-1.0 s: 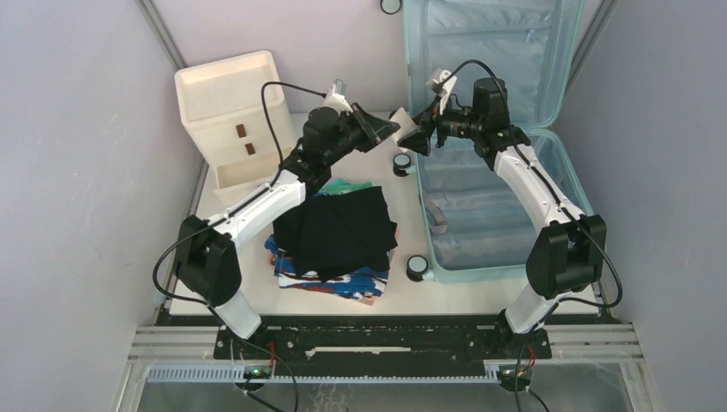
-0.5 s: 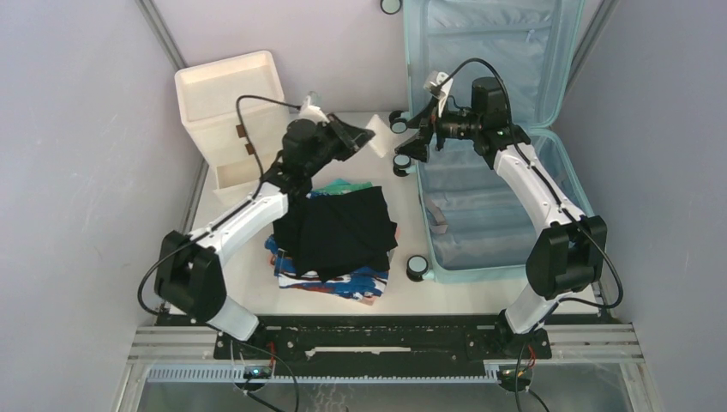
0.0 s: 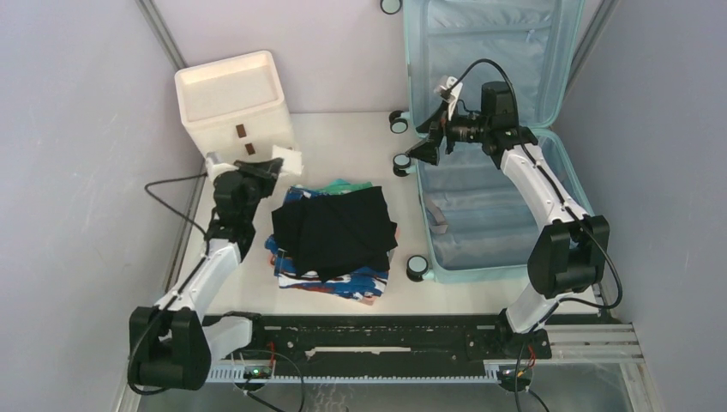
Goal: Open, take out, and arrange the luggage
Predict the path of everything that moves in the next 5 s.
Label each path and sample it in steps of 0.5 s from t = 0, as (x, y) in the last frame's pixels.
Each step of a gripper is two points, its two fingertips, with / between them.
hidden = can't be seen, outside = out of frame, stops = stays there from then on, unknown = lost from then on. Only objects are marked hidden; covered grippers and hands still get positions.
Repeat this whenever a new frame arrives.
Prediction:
small white box: (286, 160) (251, 171) (252, 166) (256, 170) (254, 174) (252, 175) (252, 175) hidden hidden hidden hidden
white drawer with brown handle: (257, 170) (257, 170) (257, 170) (257, 170) (257, 170) (257, 170) (256, 167) (254, 158) (253, 154) stops
robot's left gripper: (279, 161)/(279, 160) (244, 173)/(244, 171) (246, 169)/(246, 166) (249, 171)/(246, 162) (242, 173)/(240, 160) (244, 193)/(244, 193) (256, 210)/(256, 210) (247, 173)/(246, 173) (246, 165)/(245, 163) (240, 179)/(241, 172) (186, 161)/(207, 139)
robot's right gripper: (407, 152)/(417, 130) (409, 156)/(419, 135) (411, 160)/(420, 138) (413, 159)/(422, 138) (415, 159)/(425, 138) (415, 161)/(425, 140) (417, 162)/(428, 142) (420, 162)/(431, 142) (422, 160)/(433, 141) (442, 153)/(456, 133) (464, 126)/(483, 109)

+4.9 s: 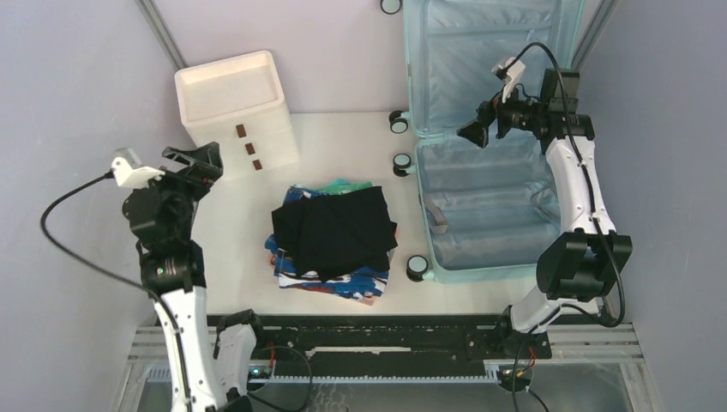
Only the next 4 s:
robot's left gripper: (193, 164)/(213, 143) (179, 127)/(201, 108) (185, 115)/(208, 100) (187, 116)/(211, 103) (185, 119)/(210, 106) (183, 118)/(208, 105) (182, 114)/(207, 100) stops
robot's right gripper: (460, 131)/(478, 112) (487, 92)/(515, 82) (502, 73)/(535, 67) (504, 76)/(539, 71) (501, 76)/(536, 71) (498, 75)/(532, 70) (493, 75)/(528, 70) stops

